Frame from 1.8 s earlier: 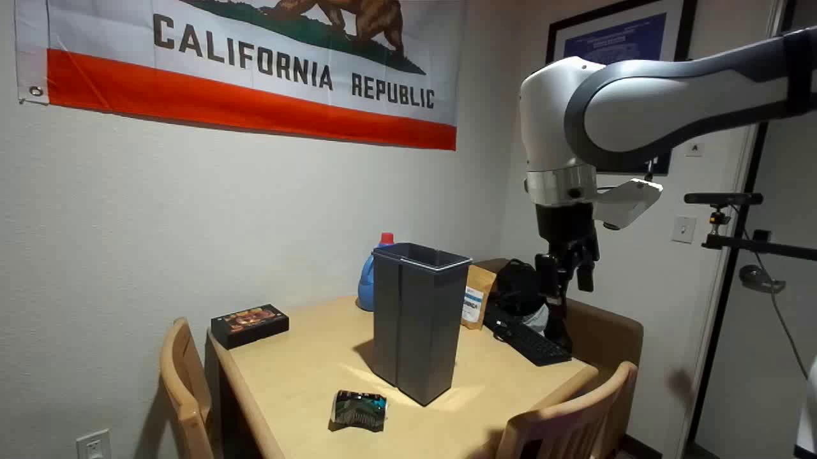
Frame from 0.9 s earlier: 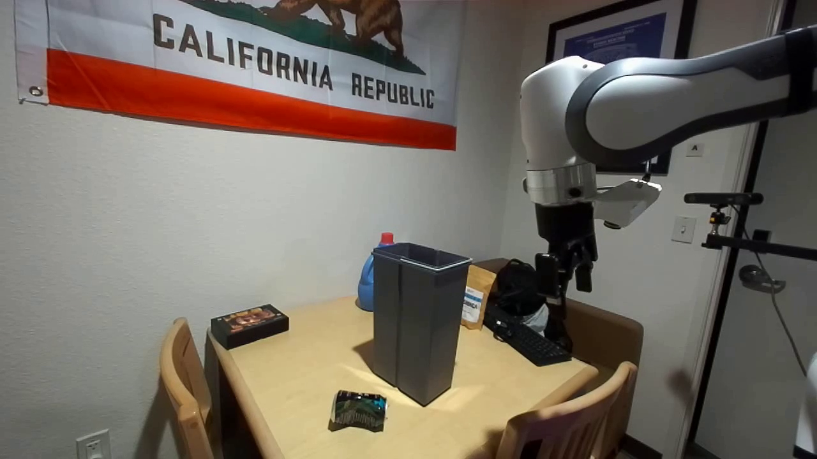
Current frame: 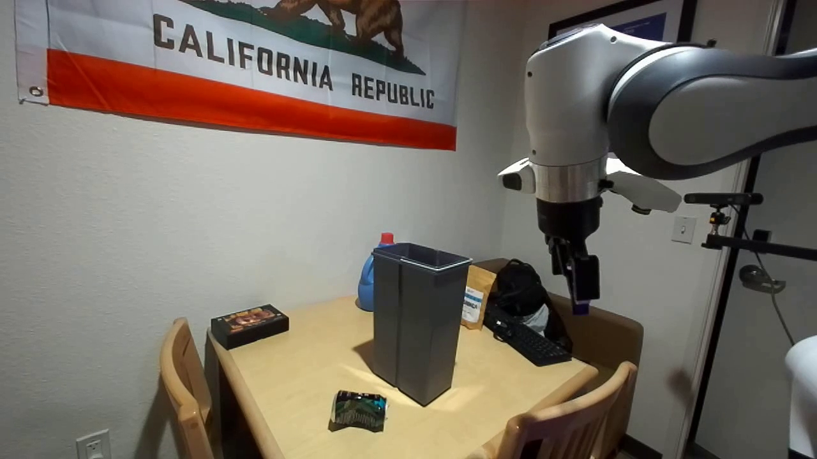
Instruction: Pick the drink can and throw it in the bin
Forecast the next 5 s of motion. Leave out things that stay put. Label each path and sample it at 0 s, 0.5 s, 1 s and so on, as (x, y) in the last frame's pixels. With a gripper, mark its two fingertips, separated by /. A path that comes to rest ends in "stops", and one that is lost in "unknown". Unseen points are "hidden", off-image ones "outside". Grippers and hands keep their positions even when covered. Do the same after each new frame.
gripper: (557, 275)/(576, 310) (556, 276)/(577, 312) (524, 293)/(559, 321) (506, 312)/(530, 334) (492, 309)/(513, 332) (477, 308)/(505, 329) (459, 322)/(496, 338) (415, 331)/(443, 350) (394, 335)/(415, 357) (395, 338)/(413, 358) (381, 342)/(398, 364)

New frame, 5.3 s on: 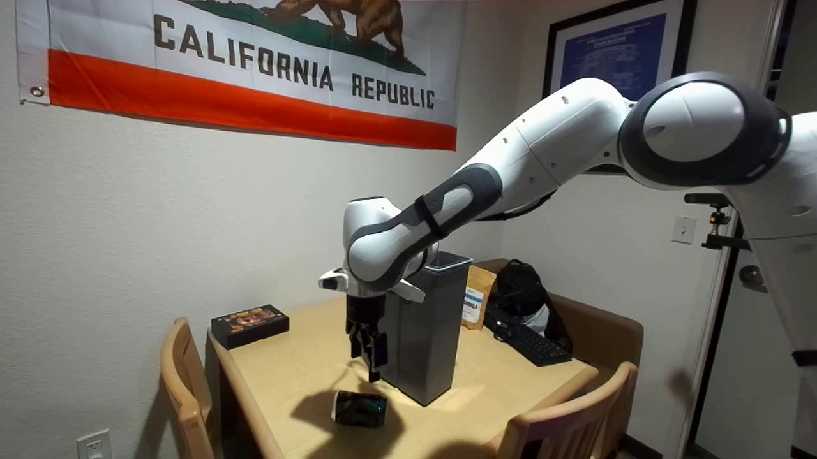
dark crushed drink can: (359, 411) (359, 411) (359, 411) (359, 411) (359, 411) (359, 410) (357, 408) (343, 397) (327, 355) (336, 300) (363, 263)
gripper: (358, 356)/(375, 378) (348, 371)/(364, 392) (350, 373)/(364, 394) (352, 366)/(366, 389) (347, 368)/(363, 392) (348, 377)/(363, 400) (347, 399)/(359, 419) (342, 394)/(346, 402) (321, 352)/(324, 359) (332, 292)/(335, 300) (364, 253)/(367, 262)

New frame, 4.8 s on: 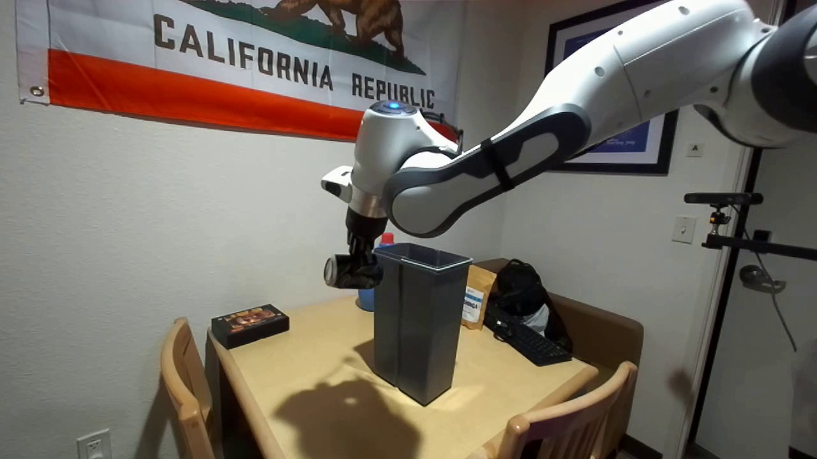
dark crushed drink can: (354, 272) (378, 249) (393, 240) (412, 229) (418, 236) (423, 236) (425, 241) (420, 249) (418, 254) (418, 257) (415, 260)
gripper: (352, 266)/(355, 274) (378, 242)/(380, 250) (393, 233)/(394, 242) (413, 223)/(412, 231) (419, 228)/(418, 235) (423, 233)/(421, 239) (428, 235)/(425, 240) (419, 252)/(417, 256) (421, 252)/(419, 255) (421, 256)/(419, 259) (416, 260)/(415, 263)

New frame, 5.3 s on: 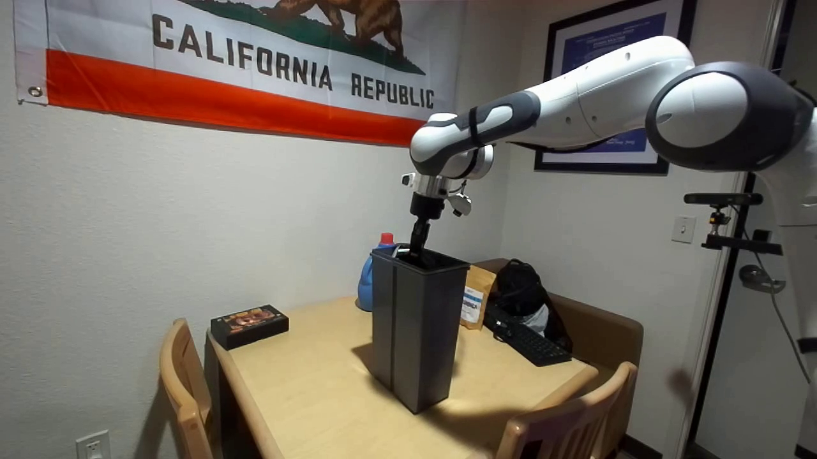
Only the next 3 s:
gripper: (415, 263)/(413, 266) (422, 262)/(418, 270) (426, 242)/(422, 252) (439, 217)/(436, 229) (442, 227)/(444, 247) (422, 257)/(436, 286) (396, 301)/(414, 330)

